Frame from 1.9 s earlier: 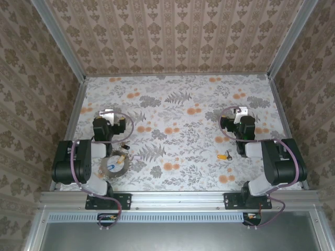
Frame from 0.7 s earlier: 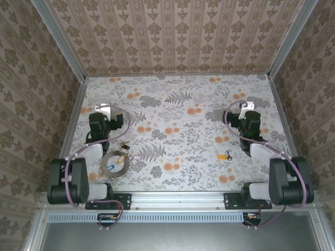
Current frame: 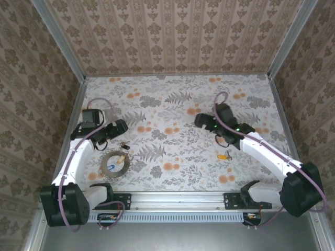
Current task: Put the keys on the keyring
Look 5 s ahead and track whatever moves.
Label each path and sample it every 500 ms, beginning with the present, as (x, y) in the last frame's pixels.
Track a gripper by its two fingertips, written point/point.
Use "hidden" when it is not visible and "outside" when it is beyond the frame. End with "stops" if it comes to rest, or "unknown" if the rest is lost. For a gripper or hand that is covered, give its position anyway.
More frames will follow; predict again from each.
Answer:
large metal keyring disc: (115, 164) (118, 163) (132, 159) (162, 150) (174, 146) stops
robot's left gripper: (109, 135)/(125, 127) (120, 158)/(136, 149) (141, 153)/(158, 147) (172, 141)/(189, 138) (142, 139)/(159, 137) (134, 148)/(150, 145) (136, 145)/(151, 143) (137, 145)/(151, 143) (139, 143)/(153, 141) (143, 144)/(157, 143) (145, 146)/(159, 146)
robot's right gripper: (200, 119)/(217, 124) (187, 131)/(204, 132) (194, 129)/(212, 130) (216, 130)/(230, 137) (194, 154)/(198, 155) (180, 156)/(184, 157) (181, 155)/(187, 156) (185, 154)/(191, 156) (189, 154)/(194, 155) (188, 155)/(192, 156) (187, 155)/(190, 156)

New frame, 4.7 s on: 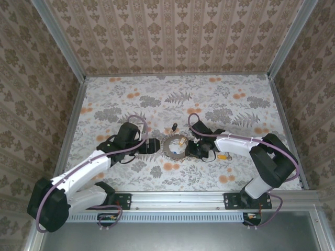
large metal keyring disc: (176, 146) (176, 146) (177, 146) (178, 144) (187, 152) (179, 150) (180, 157) (180, 158) (180, 157) (178, 158) (177, 159)
robot's left gripper: (144, 145)/(158, 145) (145, 146)/(159, 146) (146, 145)/(161, 146) (153, 139)/(166, 144) (164, 132)/(167, 141) (171, 143)/(172, 149) (177, 148)/(177, 152) (175, 141)/(175, 149) (177, 146)/(177, 146) (176, 148)/(176, 149) (177, 150)/(177, 150)
robot's right gripper: (187, 155)/(190, 156) (186, 156)/(189, 157) (188, 157)/(190, 157) (190, 152)/(190, 152) (189, 142)/(189, 142) (184, 144)/(184, 144) (180, 145)/(180, 145) (180, 146)/(180, 146) (180, 146)/(180, 146) (185, 153)/(185, 147) (182, 152)/(182, 147)

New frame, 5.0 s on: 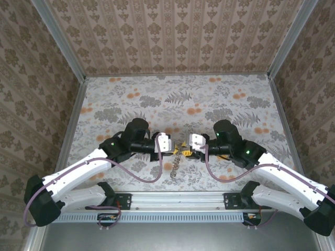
large metal keyring disc: (177, 159) (178, 157) (179, 155) (180, 154) (179, 155) (178, 158) (178, 159) (179, 157) (182, 161) (185, 163) (183, 161)
robot's left gripper: (177, 150)/(177, 150) (178, 148)/(178, 148) (178, 146)/(178, 149) (170, 146)/(170, 153) (175, 144)/(175, 152) (174, 141)/(174, 144) (175, 135)/(176, 141) (172, 143)/(172, 151) (178, 146)/(178, 149) (178, 149)/(178, 149) (178, 145)/(177, 151)
robot's right gripper: (182, 152)/(182, 147) (181, 150)/(181, 147) (181, 147)/(181, 147) (181, 143)/(181, 143) (179, 146)/(179, 146) stops

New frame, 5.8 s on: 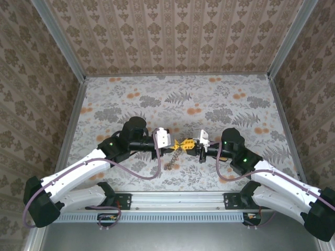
large metal keyring disc: (175, 156) (173, 148) (172, 150) (168, 149) (165, 149) (167, 152) (163, 148) (148, 143) (135, 132) (129, 128) (127, 130)
key with yellow tag: (225, 156) (225, 156) (225, 156) (225, 156) (225, 156) (225, 158) (223, 159) (206, 151) (165, 149) (141, 150) (150, 160)
robot's left gripper: (178, 145)/(178, 146) (171, 137)/(171, 137) (166, 136)/(166, 136) (165, 138)/(165, 138) (164, 139)/(164, 139) (164, 141)/(164, 141) (163, 141)/(163, 141) (144, 131)/(144, 132) (127, 120)/(127, 121) (118, 116)/(118, 116) (118, 116)/(118, 116)
robot's right gripper: (181, 146)/(181, 145) (186, 138)/(194, 130) (227, 142)/(234, 149) (226, 151)/(231, 159) (228, 155)/(232, 162) (228, 158)/(230, 162) (229, 158)/(229, 158) (204, 145)/(204, 145) (162, 147)/(162, 147) (136, 145)/(136, 144) (153, 159)/(153, 159)

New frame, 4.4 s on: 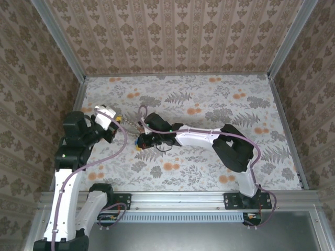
large metal keyring disc: (130, 127) (128, 130) (126, 130) (142, 134) (160, 148) (173, 157) (180, 159) (182, 160) (181, 158) (181, 156) (184, 158)
key with yellow tag: (139, 147) (148, 158) (159, 166) stops
robot's left gripper: (119, 117)/(120, 117) (118, 116)/(118, 116) (119, 117)/(119, 117) (134, 123)/(134, 124) (160, 145)/(160, 145) (173, 148)/(173, 149) (178, 149)/(178, 149) (181, 147)/(181, 148) (181, 147)/(181, 147) (181, 147)/(181, 147) (180, 140)/(180, 149)
robot's right gripper: (138, 144)/(138, 144) (149, 157)/(149, 157) (162, 164)/(161, 161) (168, 151)/(169, 145) (180, 147)/(182, 138) (181, 154)/(181, 146) (182, 153)/(183, 147) (183, 151)/(183, 148) (183, 150)/(183, 147) (182, 148)/(183, 146) (185, 149)/(185, 149)

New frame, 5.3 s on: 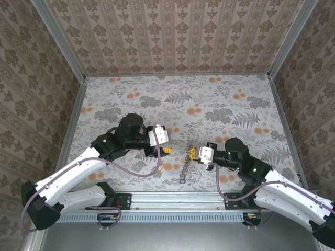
large metal keyring disc: (187, 161) (188, 156) (191, 157) (194, 154) stops
robot's left gripper: (168, 135)/(171, 149) (155, 139)/(163, 148) (155, 151)/(161, 158) (157, 156)/(163, 158) (160, 158)/(165, 160) (161, 162)/(165, 164) (162, 163)/(166, 165) (161, 165)/(165, 167) (163, 164)/(166, 166) (161, 164)/(166, 169) (165, 166)/(166, 173)
robot's right gripper: (189, 153)/(189, 153) (191, 148)/(191, 148) (194, 148)/(194, 148) (197, 147)/(197, 147) stops

